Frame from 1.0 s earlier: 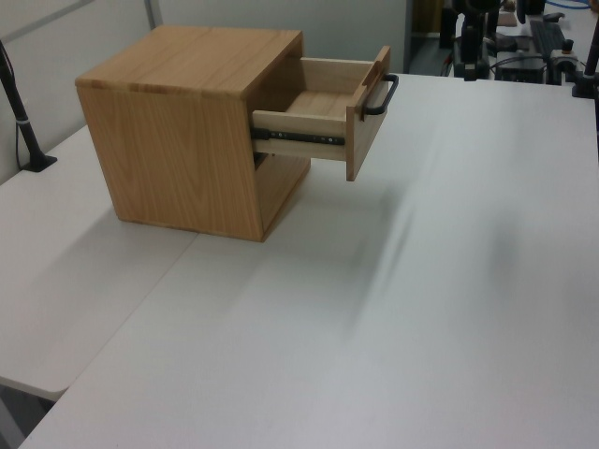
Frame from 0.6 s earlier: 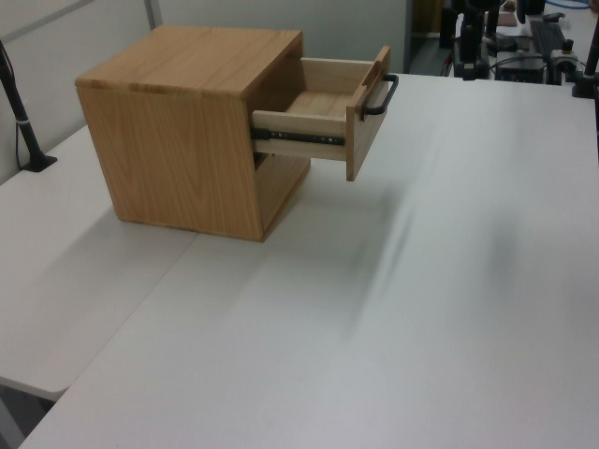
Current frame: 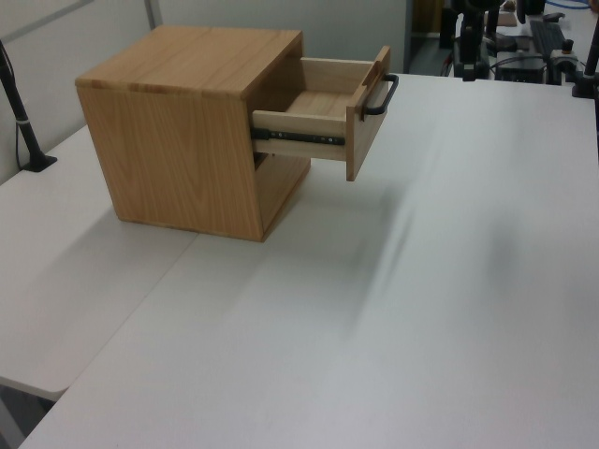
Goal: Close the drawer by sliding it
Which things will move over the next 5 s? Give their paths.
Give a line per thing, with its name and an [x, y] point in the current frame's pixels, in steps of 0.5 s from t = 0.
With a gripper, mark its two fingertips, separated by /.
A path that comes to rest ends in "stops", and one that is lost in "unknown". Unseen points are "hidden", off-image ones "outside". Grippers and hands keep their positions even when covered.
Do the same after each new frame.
wooden drawer with black handle: [328, 112] [328, 112] [328, 112] [326, 112] [308, 111] [267, 107] [238, 104] stops
gripper: [474, 60]/[469, 80] [458, 87]/[457, 89] [441, 116]/[441, 116] [411, 128]/[411, 128] [381, 129]/[381, 129] [332, 118]/[331, 118] [302, 98]/[302, 98] [307, 106]/[307, 106] [384, 112]/[384, 112] [445, 85]/[444, 89] [452, 74]/[445, 92]

